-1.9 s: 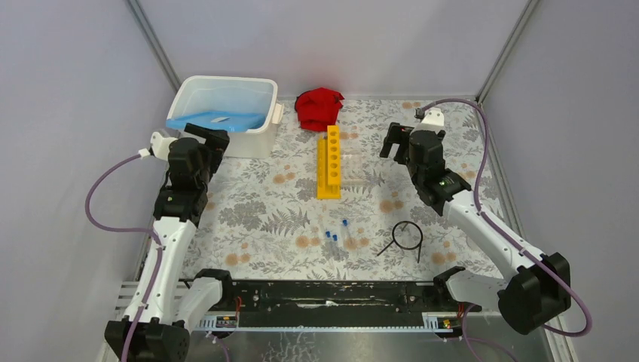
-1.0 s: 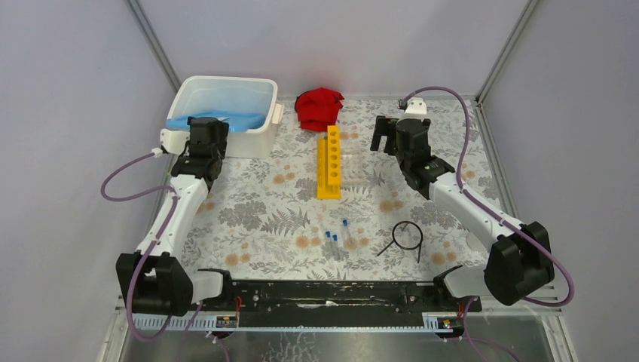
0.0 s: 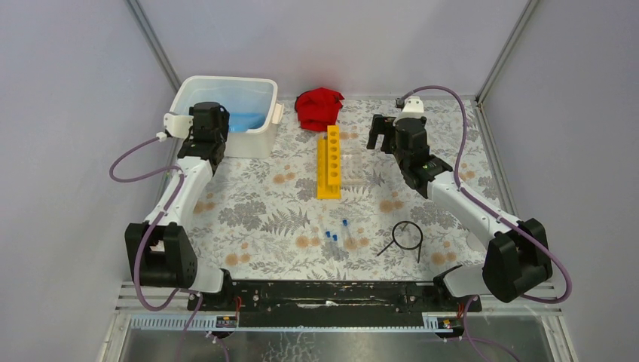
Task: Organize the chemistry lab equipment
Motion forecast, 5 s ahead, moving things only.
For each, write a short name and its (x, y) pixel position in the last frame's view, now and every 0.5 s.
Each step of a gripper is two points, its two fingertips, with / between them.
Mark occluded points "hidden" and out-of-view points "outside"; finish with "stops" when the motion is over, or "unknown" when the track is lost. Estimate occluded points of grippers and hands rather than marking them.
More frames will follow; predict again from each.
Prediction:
white plastic bin: (226, 117) (228, 116) (230, 115) (233, 117) (238, 125) (241, 131) (247, 131) (246, 142) (246, 153) stops
blue plastic lid: (217, 123) (218, 120) (220, 119) (223, 121) (227, 127) (234, 132) (241, 136) (238, 145) (236, 154) (234, 160) (225, 146)
robot's left gripper: (216, 130)/(218, 113) (221, 120)/(222, 116) (224, 121)/(224, 117) (228, 127)/(229, 124) (229, 137)/(231, 134) (237, 148)/(239, 144) (252, 159)/(255, 156) (246, 164)/(249, 160) (247, 170)/(250, 167) (245, 175)/(248, 171) (236, 158)/(238, 155)
robot's right gripper: (371, 132)/(400, 133) (366, 133)/(393, 133) (333, 139)/(359, 135) (322, 142)/(348, 136) (326, 146)/(352, 141) (340, 148)/(368, 144) (372, 162)/(403, 163) (383, 178)/(414, 180) (387, 192)/(416, 194) (394, 208)/(420, 210) (389, 221)/(413, 222)

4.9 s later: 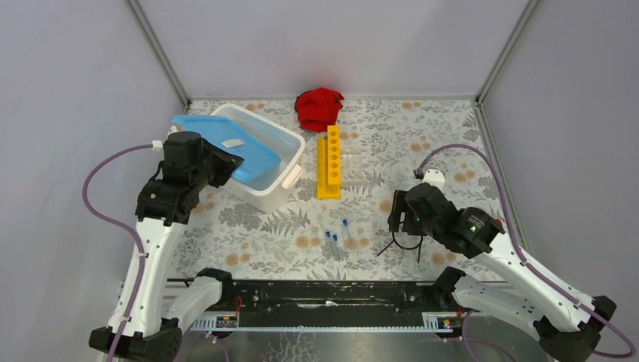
blue plastic lid: (227, 148) (213, 133) (198, 118) (187, 108) (179, 102) (162, 89) (120, 74) (109, 76) (113, 80) (124, 82) (130, 81)
black wire tripod stand: (403, 240) (403, 240) (403, 240) (403, 240) (402, 230) (367, 181) (289, 143) (263, 154) (255, 163) stops
robot's left gripper: (238, 162)/(240, 158) (225, 147)/(227, 143) (214, 140)/(217, 137) (208, 140)/(210, 136) (202, 135)/(204, 132) (190, 127)/(193, 123) (163, 118)/(166, 114) (149, 121)/(151, 117) (161, 123)/(164, 120) (168, 123)/(170, 119) (171, 121)/(174, 117)
robot's right gripper: (389, 220)/(414, 221) (382, 226)/(406, 227) (380, 237)/(404, 238) (390, 235)/(394, 235) (393, 226)/(393, 226) (360, 174)/(360, 174) (281, 134)/(281, 134) (243, 147)/(243, 147) (244, 164)/(246, 163) (245, 169)/(263, 159) (253, 144)/(280, 129)

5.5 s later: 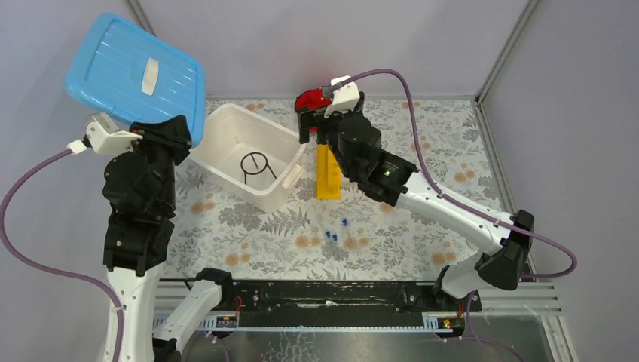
blue plastic lid: (137, 78) (165, 78) (189, 82) (201, 86) (212, 90) (222, 93) (230, 94) (238, 94) (245, 94) stops
wash bottle with red nozzle: (484, 236) (484, 236) (484, 236) (484, 236) (484, 236) (484, 236) (484, 236) (484, 236) (484, 236) (483, 233) (467, 211)
robot's left gripper: (178, 119)/(181, 116) (198, 118)/(201, 115) (214, 119)/(216, 116) (221, 122)/(224, 120) (229, 126)/(231, 123) (236, 128)/(239, 126) (243, 126)/(245, 124) (249, 127)/(252, 124) (255, 127)/(257, 125) stops
robot's right gripper: (301, 113)/(336, 103) (413, 139)/(440, 157) (467, 179)/(483, 208) (476, 199)/(488, 229) (480, 211)/(491, 240) (489, 213)/(499, 242) (491, 211)/(501, 240) (490, 211)/(500, 238) (490, 212)/(500, 238) (490, 218)/(498, 234) (491, 219)/(498, 234)

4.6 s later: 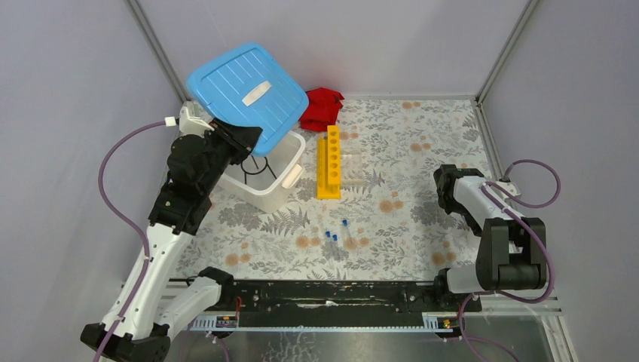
blue plastic lid: (249, 97) (243, 94) (237, 92) (213, 86) (145, 90) (122, 97) (125, 100) (133, 101) (159, 116) (185, 132) (205, 140)
wash bottle with red nozzle: (482, 232) (464, 206) (446, 181) hidden hidden hidden hidden hidden hidden hidden (283, 164)
robot's left gripper: (257, 130)/(260, 128) (256, 130)/(258, 128) (254, 130)/(257, 128) (235, 121)/(238, 118) (177, 128)/(179, 125) (168, 136)/(171, 132) (167, 139)/(169, 135) (175, 138)/(178, 134) (188, 129)/(191, 126) (218, 153)/(220, 150) (224, 161)/(223, 158)
robot's right gripper: (491, 219)/(498, 234) (490, 218)/(498, 233) (461, 183)/(475, 195) (390, 137)/(410, 139) (296, 124)/(315, 118) (264, 135)/(280, 126) (274, 155)/(287, 145) (271, 158)/(292, 142) (275, 128)/(302, 112) (302, 149)/(331, 142) (294, 165)/(318, 165)

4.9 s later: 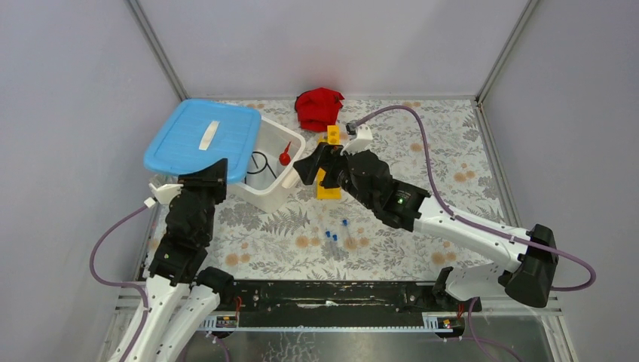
blue plastic lid: (204, 140) (213, 138) (221, 136) (229, 137) (234, 134) (241, 128) (249, 117) (270, 119) (277, 116) (277, 123) (278, 132)
robot's left gripper: (226, 162)/(225, 159) (228, 163)/(228, 161) (240, 163)/(239, 161) (244, 164)/(244, 162) (249, 162)/(249, 160) (257, 164)/(257, 161) (249, 170)/(251, 160) (229, 171)/(235, 155) (217, 175)/(227, 158) (222, 168)/(239, 151) (225, 147)/(242, 131)
robot's right gripper: (296, 163)/(320, 163) (287, 169)/(309, 170) (277, 162)/(296, 166) (271, 151)/(287, 158) (264, 147)/(275, 155) (266, 149)/(268, 152) (274, 138)/(275, 140) (294, 127)/(296, 130) (301, 117)/(301, 120) (307, 129)/(306, 132) (310, 135)/(309, 138)

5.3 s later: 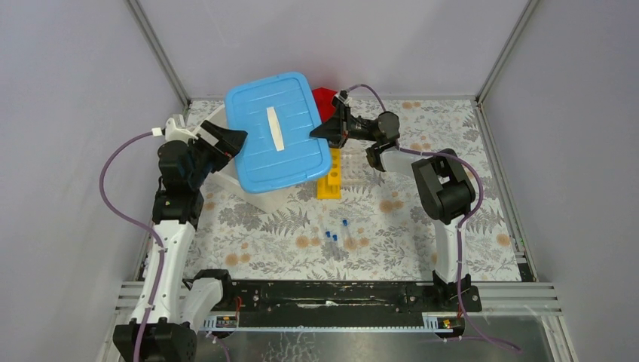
blue plastic lid: (278, 132) (267, 145) (259, 152) (251, 154) (242, 153) (236, 154) (237, 153) stops
robot's left gripper: (228, 146)/(245, 131) (235, 148)/(241, 140) (238, 151)/(239, 150) (228, 157)/(228, 156) (220, 155)/(220, 153) (217, 161)/(216, 160) (222, 160)/(222, 159) (222, 159)/(221, 157) stops
robot's right gripper: (310, 135)/(308, 138) (298, 145)/(297, 148) (297, 146)/(296, 151) (298, 138)/(297, 149) (303, 128)/(306, 137) (312, 144)/(321, 151) (299, 166)/(311, 171) (290, 171)/(303, 177) (279, 166)/(292, 172) stops

